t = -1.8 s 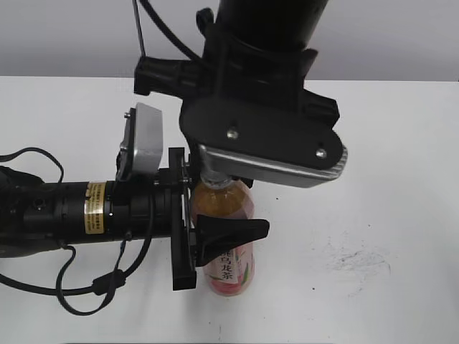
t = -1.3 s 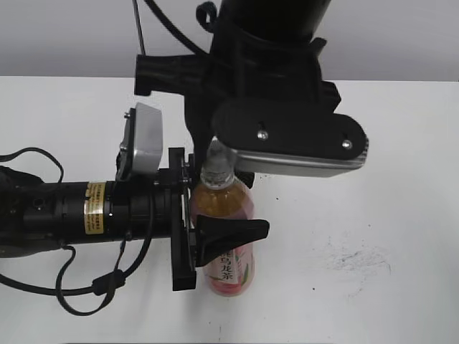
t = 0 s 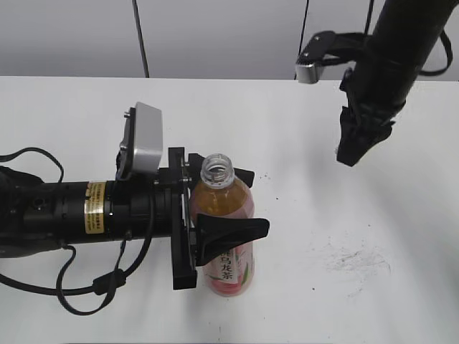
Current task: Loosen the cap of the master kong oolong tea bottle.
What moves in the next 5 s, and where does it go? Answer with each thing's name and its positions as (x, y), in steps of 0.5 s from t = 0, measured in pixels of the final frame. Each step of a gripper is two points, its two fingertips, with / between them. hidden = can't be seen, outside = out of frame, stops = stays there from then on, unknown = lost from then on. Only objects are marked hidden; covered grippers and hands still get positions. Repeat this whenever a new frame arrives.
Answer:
robot's left gripper: (255, 190)/(262, 224) (254, 188)/(262, 220) (254, 187)/(262, 220) (254, 186)/(262, 219) (252, 183)/(262, 221) (250, 179)/(263, 220) (244, 138)/(258, 183) (221, 87)/(239, 138) (184, 50)/(208, 96) (174, 90)/(192, 148) (169, 108)/(185, 162)
robot's right gripper: (347, 163)/(350, 151) (364, 236)/(377, 227) (351, 254)/(375, 239) (378, 225)/(411, 210) (438, 171)/outside (446, 172)/outside outside outside outside stops

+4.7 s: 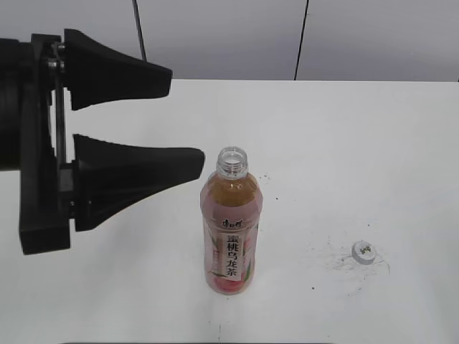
robot's left gripper: (174, 104)/(189, 162) (163, 110)/(180, 164) outside/(22, 62) outside/(14, 195) outside stops

